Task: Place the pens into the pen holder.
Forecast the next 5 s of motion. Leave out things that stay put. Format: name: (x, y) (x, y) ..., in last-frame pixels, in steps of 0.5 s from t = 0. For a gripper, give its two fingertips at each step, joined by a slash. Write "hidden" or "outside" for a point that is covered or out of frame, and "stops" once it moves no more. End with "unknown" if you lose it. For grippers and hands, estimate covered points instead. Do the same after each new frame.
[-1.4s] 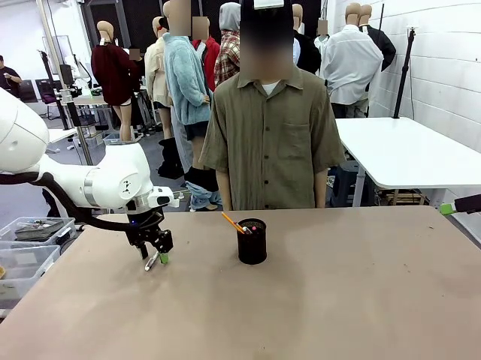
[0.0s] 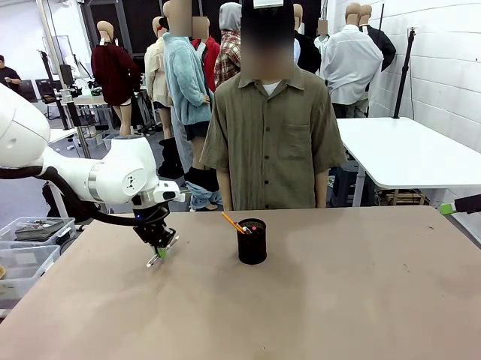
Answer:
white and gray pen: (162, 252) (184, 231) (206, 209) (226, 192) (239, 195) (252, 197) (258, 207) (256, 228) (254, 240) stops
robot's left gripper: (162, 257)/(159, 256) (187, 214)/(185, 214) (223, 175)/(222, 174) (226, 202)/(227, 201) (240, 196)/(241, 194) (255, 207)/(256, 204) (260, 208)/(261, 205) (259, 209)/(260, 207) (255, 211)/(259, 202) (225, 186)/(218, 175) (179, 202)/(158, 197)

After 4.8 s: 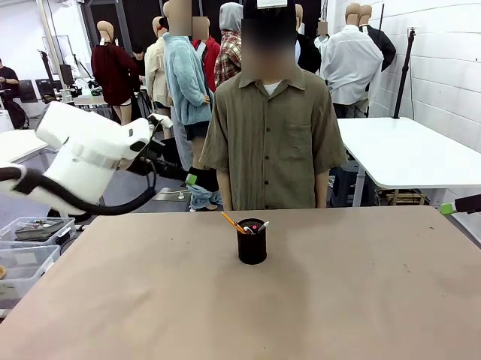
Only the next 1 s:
robot's left gripper: (196, 180)/(180, 173) (149, 230)/(124, 229) (166, 218)/(136, 222)

